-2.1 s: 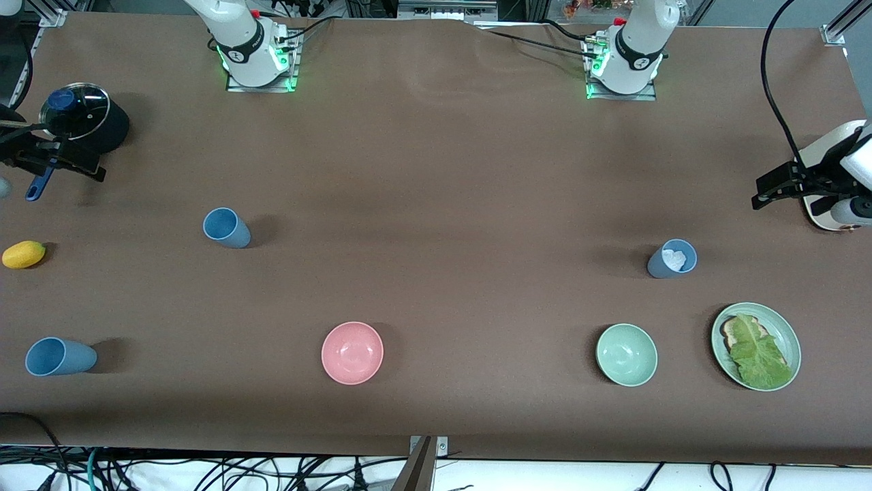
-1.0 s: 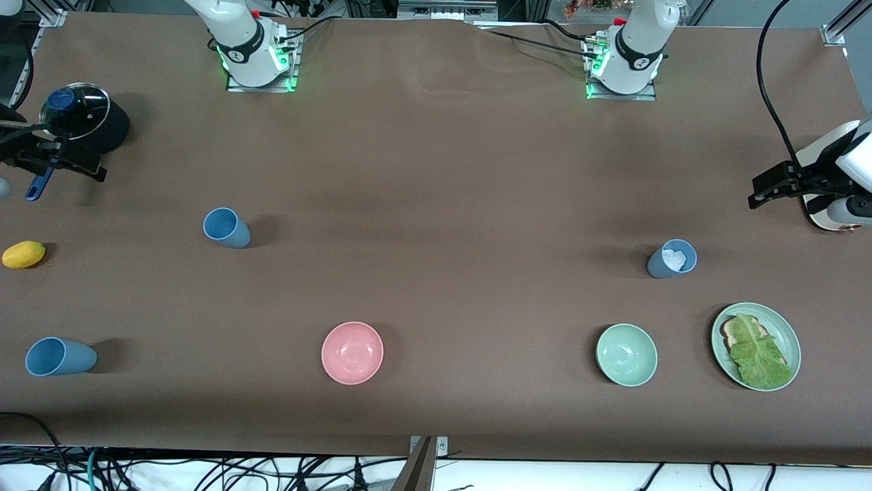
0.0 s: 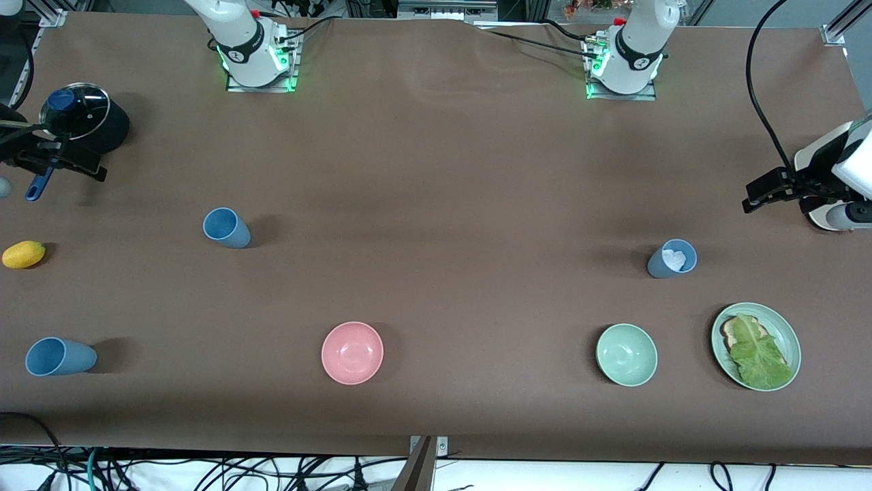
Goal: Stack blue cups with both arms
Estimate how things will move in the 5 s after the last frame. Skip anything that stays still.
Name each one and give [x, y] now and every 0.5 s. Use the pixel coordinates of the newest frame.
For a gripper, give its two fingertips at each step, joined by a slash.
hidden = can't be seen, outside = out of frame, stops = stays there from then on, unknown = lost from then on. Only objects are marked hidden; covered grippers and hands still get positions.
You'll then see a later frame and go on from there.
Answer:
robot's right gripper: [48, 171]/[102, 177] [48, 171]/[102, 177] [48, 171]/[102, 177] [48, 171]/[102, 177] [48, 171]/[102, 177] [51, 167]/[105, 172] [87, 188]/[136, 191] [120, 220]/[164, 218] [174, 224]/[211, 222] [180, 216]/[217, 214] [185, 219]/[220, 218]

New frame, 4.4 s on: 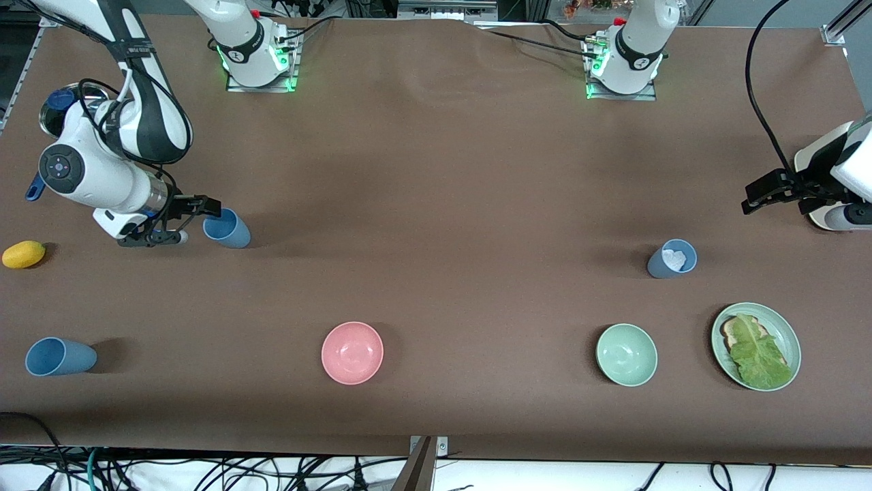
robot's left gripper: [746, 209]/[799, 208] [746, 209]/[799, 208] [746, 209]/[799, 208] [746, 209]/[799, 208] [746, 209]/[799, 209] [746, 209]/[799, 209] [745, 209]/[799, 209] [743, 227]/[797, 226] [723, 257]/[768, 253] [702, 267]/[743, 263] [680, 262]/[716, 259]
robot's right gripper: [180, 216]/[216, 214] [184, 218]/[220, 216] [188, 222]/[221, 220] [194, 223]/[220, 222] [198, 223]/[218, 222] [200, 223]/[216, 222] [203, 223]/[215, 222] stops

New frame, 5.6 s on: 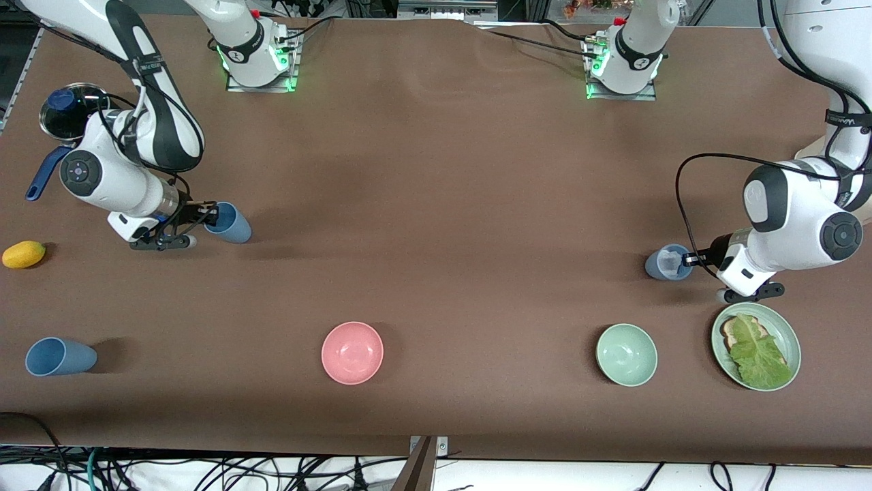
blue cup: [228, 222] [226, 224] [212, 227] [198, 231] [226, 236] [295, 231] [364, 229] [432, 234] [442, 239] [444, 245] [447, 250]
blue cup with crumpled white paper: [669, 263] [628, 270] [543, 262] [458, 254] [450, 254] stops
robot's left gripper: [685, 261]/[689, 261] [650, 269]/[651, 269] [553, 254]/[554, 254] [472, 248]/[472, 248] [463, 251]/[467, 250] [482, 265]/[514, 255] [597, 280]/[637, 269] [709, 288]/[749, 274] [750, 275]/[793, 263] [742, 267]/[788, 258] [740, 267]/[786, 259]
robot's right gripper: [209, 223]/[211, 223] [208, 224]/[211, 224] [196, 228]/[198, 228] [176, 231]/[178, 231] [206, 237]/[209, 237] [271, 227]/[274, 228] [353, 221]/[355, 222] [422, 220]/[424, 221] [427, 230]/[429, 231] [432, 237]/[434, 239] [432, 238]/[434, 239]

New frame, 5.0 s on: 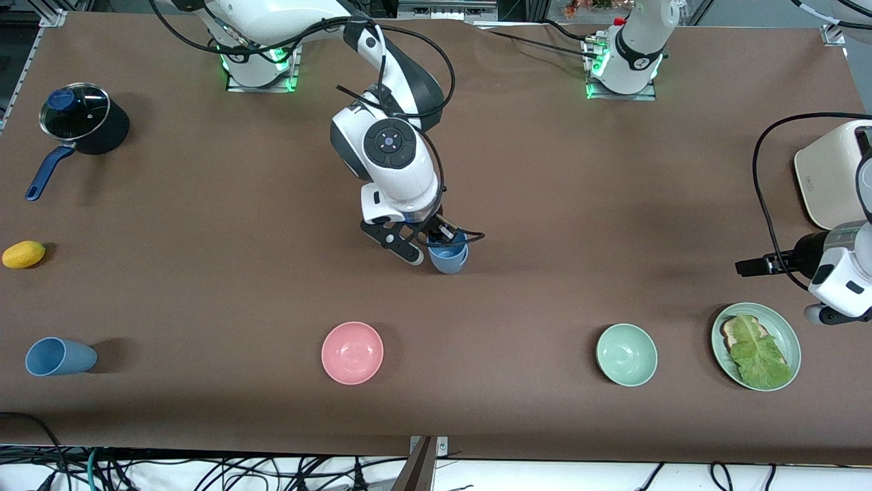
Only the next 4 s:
robot's left gripper: [740, 267]/[786, 259] [738, 267]/[785, 259] [738, 252]/[788, 245] [734, 256]/[781, 248] [739, 269]/[787, 261] [752, 212]/[804, 204] [741, 189]/[794, 184] [740, 177]/[793, 172] [735, 180]/[787, 175]
robot's right gripper: [432, 238]/[434, 239] [435, 235]/[437, 236] [436, 234]/[438, 235] [433, 233]/[439, 237] [407, 235]/[420, 244] [292, 243]/[323, 254] [158, 227]/[207, 239] [77, 174]/[128, 181] [81, 160]/[130, 166]

